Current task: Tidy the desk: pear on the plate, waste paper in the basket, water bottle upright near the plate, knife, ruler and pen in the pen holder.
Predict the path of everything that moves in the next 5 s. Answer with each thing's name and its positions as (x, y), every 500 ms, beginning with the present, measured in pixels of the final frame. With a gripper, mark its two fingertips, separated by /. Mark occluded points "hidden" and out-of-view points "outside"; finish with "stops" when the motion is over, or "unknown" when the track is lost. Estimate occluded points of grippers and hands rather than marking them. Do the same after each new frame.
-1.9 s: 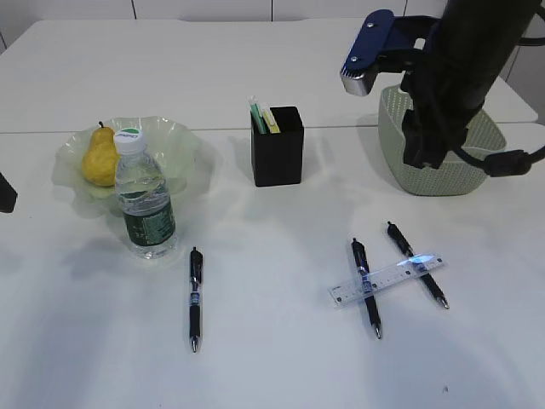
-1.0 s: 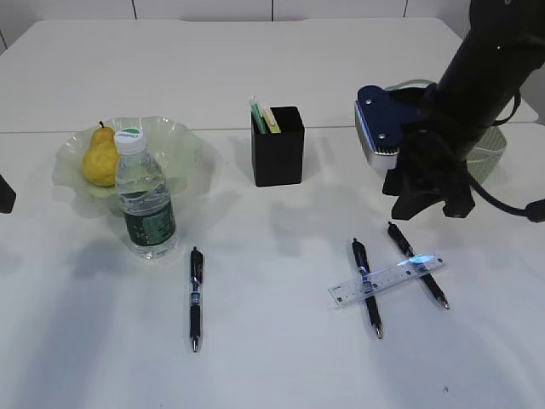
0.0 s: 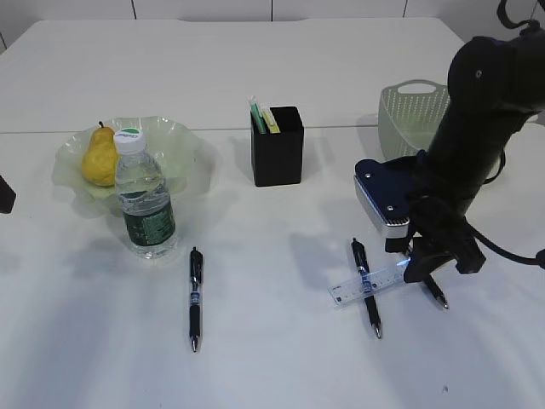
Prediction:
clear plastic ruler: (387, 279) (387, 279) (387, 279) (387, 279) (387, 279) (386, 280) (387, 264) (380, 238) (345, 174) (324, 117) (313, 65)
robot's right gripper: (412, 278)/(394, 253) (405, 281)/(389, 255) (402, 291)/(384, 262) (401, 293)/(383, 264) (400, 298)/(383, 269) (397, 293)/(385, 274) (400, 292)/(387, 272) (402, 258)/(390, 237) (365, 205)/(359, 183) (325, 123)/(332, 102) (307, 63)/(321, 46)

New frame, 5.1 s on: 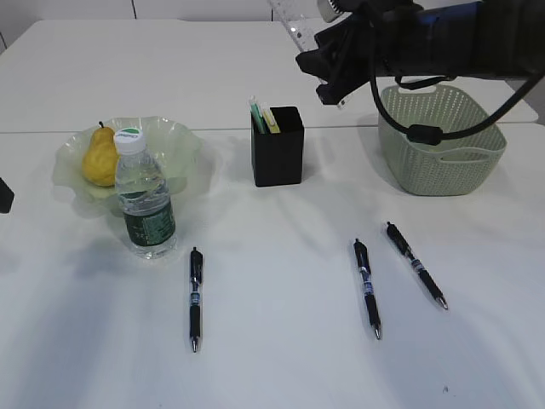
clear plastic ruler: (310, 52) (282, 49) (262, 61) (256, 74) (255, 86) (259, 94) (261, 95) (262, 95) (267, 95) (272, 94) (272, 94)
robot's right gripper: (304, 64)/(318, 46) (277, 63)/(289, 47) (259, 75)/(271, 60) (250, 88)/(261, 75) (247, 100)/(258, 87) (256, 102)/(267, 90) (255, 106)/(266, 94) (255, 106)/(266, 94) (265, 103)/(276, 92) stops

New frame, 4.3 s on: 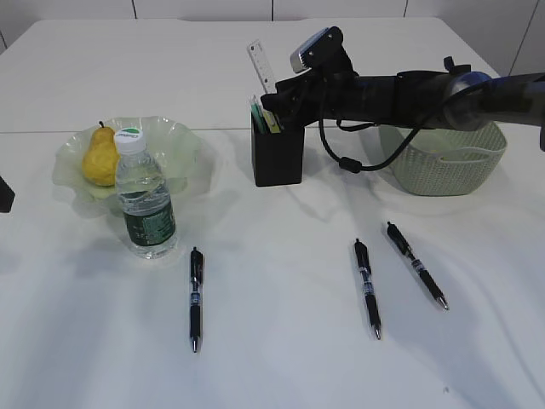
clear plastic ruler: (272, 94) (272, 94) (272, 94) (272, 94) (273, 106) (274, 118) (275, 125) stops
robot's right gripper: (266, 102)/(277, 91) (266, 103)/(277, 92) (266, 103)/(277, 92) (264, 103)/(276, 92) (262, 104)/(276, 91) (262, 101)/(276, 89) (261, 68)/(277, 58) (275, 61)/(290, 51) (335, 40)/(357, 36) (388, 84)/(416, 83) (410, 184)/(438, 180)

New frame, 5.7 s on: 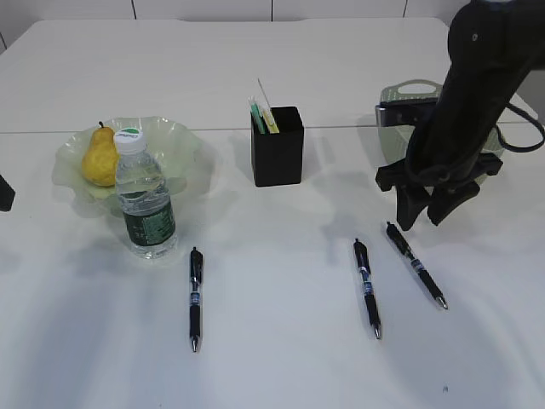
black pen: (417, 265) (417, 265) (417, 265) (415, 265) (414, 265) (414, 264) (413, 265) (413, 265) (412, 266) (390, 220) (356, 150)
robot's right gripper: (405, 223)/(432, 218) (394, 238)/(419, 234) (389, 241)/(414, 237) (392, 250)/(409, 247) (398, 247)/(402, 246) (400, 245)/(401, 245) (392, 247)/(410, 244) (392, 251)/(410, 247) (395, 252)/(404, 250) (386, 236)/(393, 235) (343, 134)/(349, 134)

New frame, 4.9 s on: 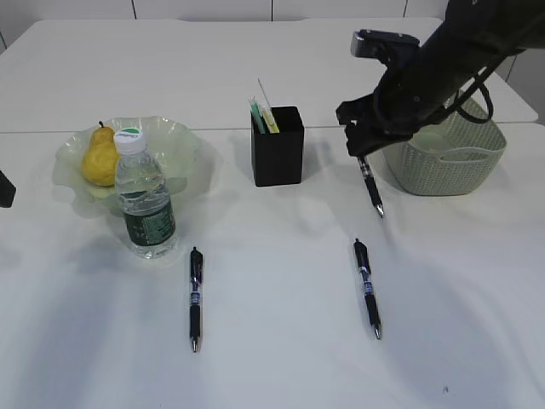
black pen: (365, 170) (326, 91) (307, 55) (289, 65) (283, 109) (283, 119) (283, 128) (283, 135) stops
robot's right gripper: (354, 151)/(360, 151) (321, 76)/(327, 76) (303, 37)/(308, 36) (285, 50)/(289, 48) (278, 91)/(282, 90) (271, 93)/(284, 89) (263, 76)/(276, 74) (279, 75)/(293, 73) (323, 77)/(340, 74) (347, 117)/(368, 112) (366, 204)/(390, 199)

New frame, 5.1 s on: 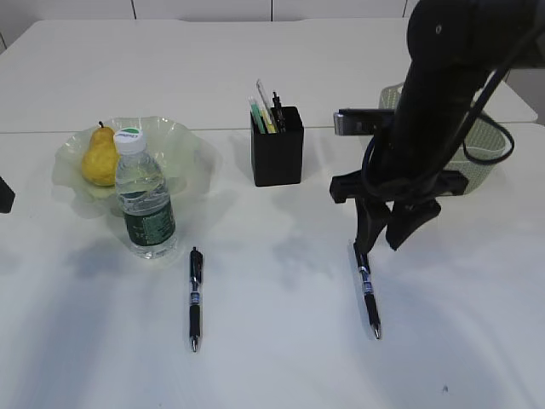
black pen: (367, 288) (367, 288) (367, 288) (367, 288) (367, 288) (367, 288) (368, 288) (369, 288) (366, 273) (355, 225) (346, 182)
robot's right gripper: (365, 240)/(389, 237) (359, 249)/(385, 250) (354, 262)/(379, 262) (351, 269)/(376, 269) (349, 270)/(373, 270) (349, 272)/(373, 271) (352, 273)/(373, 273) (358, 273)/(368, 273) (360, 272)/(365, 271) (348, 216)/(353, 215) (337, 155)/(342, 155)

